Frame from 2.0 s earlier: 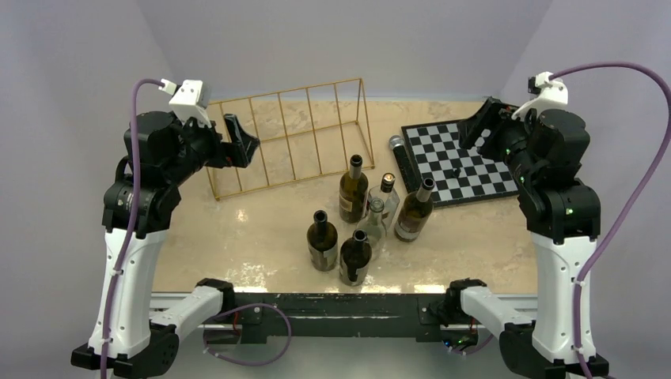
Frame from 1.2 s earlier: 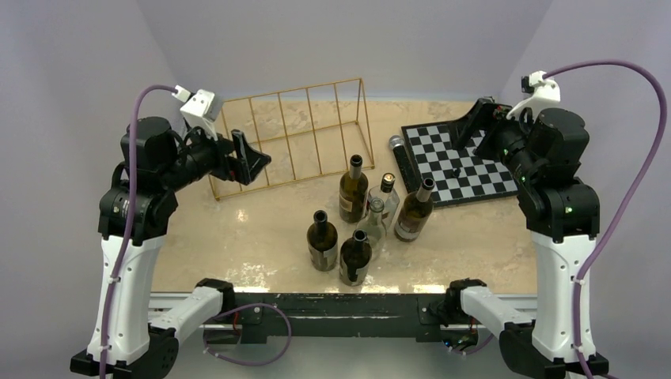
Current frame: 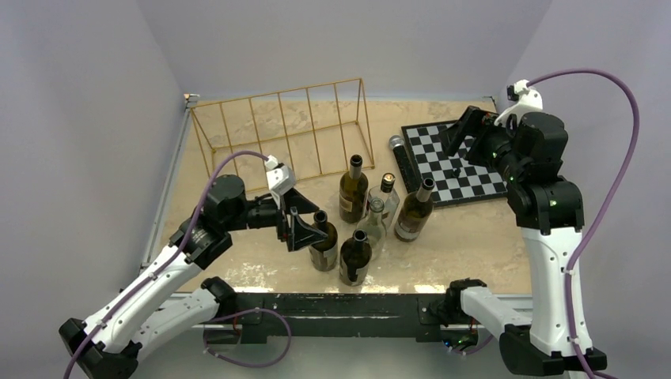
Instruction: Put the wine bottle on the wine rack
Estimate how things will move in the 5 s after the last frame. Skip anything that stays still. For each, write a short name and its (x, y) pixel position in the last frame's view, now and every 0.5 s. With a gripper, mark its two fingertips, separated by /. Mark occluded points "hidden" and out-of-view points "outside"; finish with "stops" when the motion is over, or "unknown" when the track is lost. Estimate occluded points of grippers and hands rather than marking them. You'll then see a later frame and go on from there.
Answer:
dark green wine bottle with white label: (323, 243) (323, 243) (323, 243) (323, 242) (317, 234) (295, 215) (258, 187) (225, 166) (216, 160) (214, 155) (215, 154)
robot's left gripper: (319, 209)/(328, 235) (320, 211)/(330, 230) (329, 215)/(335, 228) (329, 213)/(335, 225) (312, 198)/(320, 206) (290, 182)/(300, 188) (247, 152)/(260, 153) (203, 128)/(216, 126) (193, 125)/(205, 123) (194, 120)/(206, 118) (195, 126)/(206, 124)
robot's right gripper: (440, 133)/(473, 139) (439, 133)/(471, 140) (440, 133)/(472, 140) (440, 133)/(472, 141) (440, 133)/(473, 141) (440, 133)/(473, 141) (441, 137)/(475, 145) (445, 144)/(480, 151) (444, 150)/(479, 157) stops

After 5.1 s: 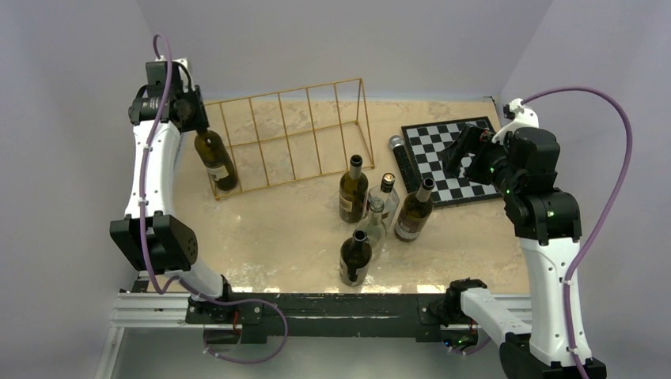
dark green wine bottle with white label: (215, 154) (213, 158) (211, 163) (212, 168) (213, 166) (214, 162) (215, 158) stops
robot's left gripper: (194, 126)/(205, 124) (185, 121)/(197, 119) (188, 133)/(200, 132) (190, 141)/(202, 139) (193, 136)/(204, 134) (194, 125)/(205, 123) (197, 116)/(207, 114) (199, 113)/(209, 111) (202, 125)/(216, 121) (189, 112)/(220, 105) (284, 119)/(304, 132)
robot's right gripper: (442, 153)/(476, 160) (441, 152)/(474, 160) (437, 152)/(470, 160) (437, 153)/(470, 161) (437, 153)/(470, 161) (436, 152)/(468, 161) (437, 151)/(470, 160) (440, 152)/(473, 162) (441, 154)/(474, 164) (441, 147)/(474, 156) (433, 144)/(465, 150)

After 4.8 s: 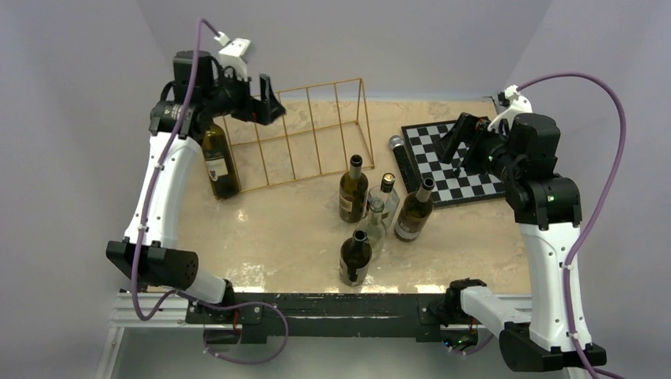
olive wine bottle with tan label: (353, 193) (353, 193) (353, 193) (353, 193) (354, 193) (351, 193) (324, 185) (285, 163) (250, 159) (246, 157) (245, 153)
robot's left gripper: (256, 102)/(283, 110) (316, 145)/(326, 169) (341, 165)/(353, 189) (350, 155)/(360, 172) (362, 164)/(368, 174) (361, 161)/(366, 168) (332, 152)/(340, 158) (278, 122)/(288, 126) (236, 120)/(247, 120) (233, 118)/(243, 117) (231, 114)/(241, 113)
robot's right gripper: (434, 144)/(467, 151) (431, 146)/(462, 151) (430, 147)/(461, 153) (434, 153)/(465, 160) (436, 155)/(468, 162) stops

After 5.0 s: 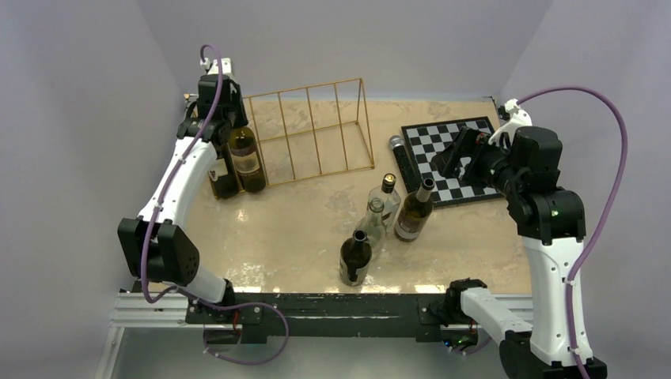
robot's left gripper: (231, 114)/(241, 113) (229, 115)/(239, 113) (229, 113)/(239, 111) (228, 109)/(238, 107) (228, 119)/(244, 116) (222, 111)/(249, 105) (267, 117)/(292, 121) (325, 173)/(329, 200) (351, 204)/(348, 228) (359, 226)/(356, 250) (366, 235)/(364, 251)
robot's right gripper: (434, 158)/(466, 165) (436, 158)/(468, 164) (439, 160)/(472, 167) (441, 165)/(475, 172) (442, 166)/(475, 173) (442, 169)/(475, 175) (422, 167)/(449, 164) (419, 162)/(444, 162) stops

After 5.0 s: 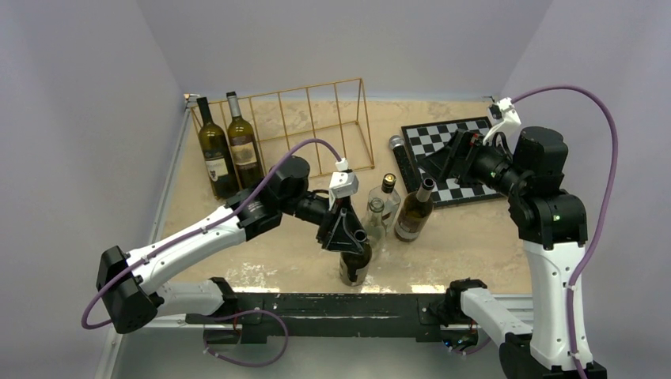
dark wine bottle with black and white label: (355, 260) (357, 260) (356, 267) (337, 247) (303, 200) (275, 157) (271, 154) (272, 153) (272, 149) stops
robot's left gripper: (366, 235)/(364, 251) (371, 239)/(369, 257) (369, 232)/(370, 242) (346, 211)/(350, 221) (303, 168)/(312, 175) (265, 120)/(276, 122) (256, 117)/(267, 116) (257, 115)/(268, 114) (257, 109)/(267, 107) (260, 104)/(270, 103) (260, 110)/(271, 109)
robot's right gripper: (419, 161)/(446, 162) (419, 162)/(446, 163) (420, 161)/(447, 163) (421, 161)/(448, 163) (423, 162)/(450, 164) (425, 164)/(453, 165) (427, 165)/(457, 166) (430, 165)/(461, 165) stops

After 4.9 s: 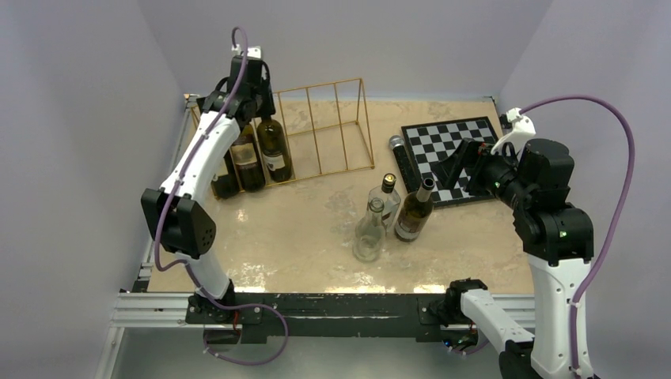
robot's left gripper: (261, 108)/(271, 107) (253, 113)/(264, 113) (258, 121)/(269, 122) (260, 117)/(270, 118) (262, 109)/(272, 109) (257, 100)/(266, 98) (260, 99)/(270, 98) (258, 117)/(279, 114) (245, 95)/(277, 94) (306, 150)/(323, 173) (324, 178)/(329, 208)
robot's right gripper: (433, 166)/(466, 167) (431, 165)/(462, 166) (430, 165)/(461, 167) (430, 165)/(461, 167) (429, 164)/(460, 167) (430, 165)/(462, 167) (431, 166)/(464, 169) (432, 169)/(465, 170) (430, 170)/(462, 170) (424, 167)/(454, 166) (423, 166)/(452, 167)

